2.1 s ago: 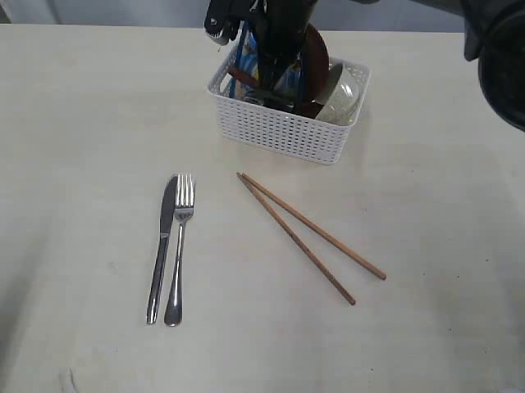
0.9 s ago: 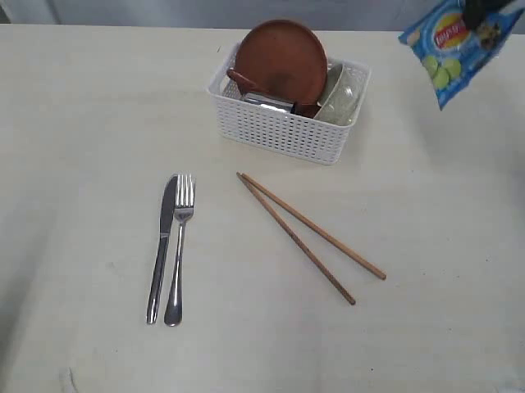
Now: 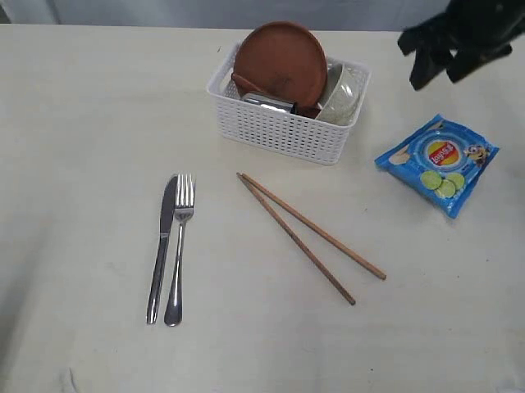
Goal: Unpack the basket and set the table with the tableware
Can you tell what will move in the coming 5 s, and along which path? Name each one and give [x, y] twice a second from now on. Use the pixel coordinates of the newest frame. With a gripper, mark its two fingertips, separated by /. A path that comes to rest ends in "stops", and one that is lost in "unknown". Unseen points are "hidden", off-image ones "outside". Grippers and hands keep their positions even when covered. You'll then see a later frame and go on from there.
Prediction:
dark red wooden spoon: [277, 97] [277, 97] [277, 97] [282, 90] [288, 83] [312, 53] [354, 19] [389, 83] [399, 170] [401, 231] [394, 244]
white ceramic bowl: [337, 97] [337, 97] [337, 97] [335, 102] [333, 106] stops
robot's right gripper: [409, 81]/[446, 74] [271, 32]/[304, 20] [232, 82]/[259, 70] [244, 95]/[253, 90] [254, 72]/[260, 69] [252, 16]/[259, 12] outside [362, 63]/[371, 60] [408, 180]/[416, 179] [368, 181]/[397, 184] [324, 181]/[353, 177]

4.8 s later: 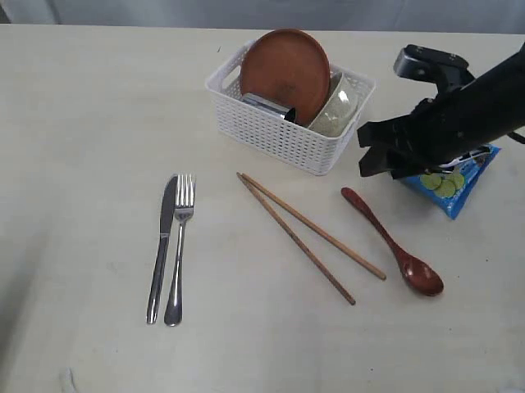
wooden chopstick: [313, 226] [315, 224] [317, 222] [321, 222] [331, 224] [345, 225] [353, 225] stops
wooden chopstick: [296, 238] [296, 238] [296, 238] [305, 235] [328, 230] [354, 243] [370, 251] stops
robot's right gripper: [359, 170]/[390, 173] [275, 221]/[309, 203] [276, 242]/[307, 219] [297, 231]/[308, 222] [328, 228]/[329, 227] [364, 243]/[365, 243] [365, 222]/[365, 222] [311, 120]/[348, 102] [313, 83]/[357, 79] [324, 109]/[353, 107] [351, 106]/[355, 105]

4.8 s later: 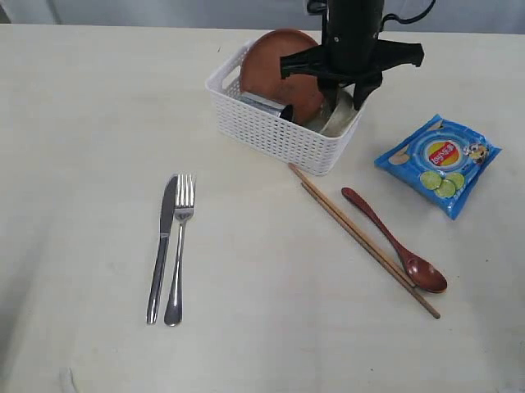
white ceramic bowl: [335, 111] [332, 92] [338, 47] [317, 34] [287, 87] [265, 163] [244, 239] [249, 256] [255, 256] stops
robot's right gripper: [333, 110]/[357, 107] [363, 97]/[366, 96] [371, 37]/[375, 35] outside [303, 169]/[307, 169] [295, 233]/[299, 233] [289, 247]/[293, 247] [296, 248]/[300, 247] [320, 230]/[356, 216] [372, 226]/[401, 209] [363, 217]/[391, 200]

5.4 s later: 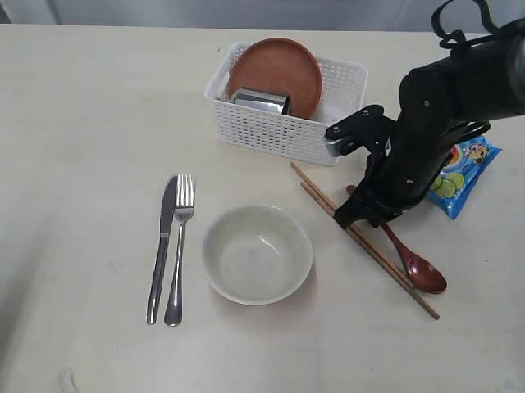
dark red wooden spoon: [397, 241] [391, 211] [253, 209] [226, 231] [227, 239] stops
wooden chopstick: [353, 225] [353, 225] [353, 225] [353, 225] [353, 225] [353, 225] [353, 225] [354, 224] [358, 233] [365, 229] [365, 229]
wooden chopstick: [370, 251] [370, 251] [370, 251] [370, 251] [370, 251] [370, 251] [370, 251] [371, 250] [373, 262] stops
robot's right gripper: [373, 222]/[382, 216] [372, 195]/[380, 190] [211, 197]/[219, 189] [205, 212]/[212, 203] [185, 213]/[210, 181] [336, 194]/[369, 179] [354, 245]/[382, 228] [361, 247]/[370, 241] [372, 241]/[372, 241] [372, 230]/[373, 230] [370, 246]/[394, 231]

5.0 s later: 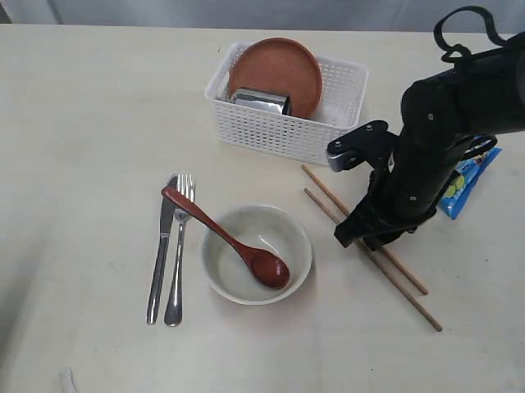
wooden chopstick: [365, 229] [375, 228] [350, 235] [274, 254] [240, 250] [236, 249] [236, 251] stops
robot's right gripper: [370, 246]/[394, 231] [384, 243]/[388, 241] [361, 240]/[365, 239] [274, 281]/[279, 282] [239, 267]/[244, 268] [230, 266]/[235, 267] [216, 250]/[257, 256] [314, 205]/[353, 205] [379, 268]/[411, 253] [374, 269]/[402, 251] [386, 272]/[389, 270]

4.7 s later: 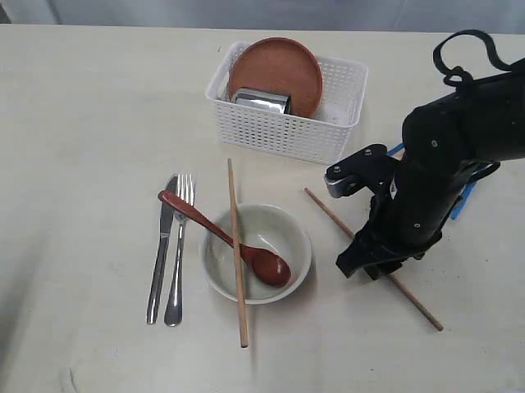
wooden chopstick: [374, 259] [369, 257] [343, 255] [277, 243] [254, 236] [248, 240] [245, 243] stops
robot's right gripper: [373, 277]/[400, 259] [394, 280]/[397, 277] [345, 263]/[349, 262] [265, 238]/[269, 239] [245, 240]/[250, 241] [244, 248]/[248, 249] [230, 244]/[262, 252] [257, 208]/[294, 207] [407, 168]/[451, 164] [452, 157]/[492, 168] [328, 34]/[356, 44]

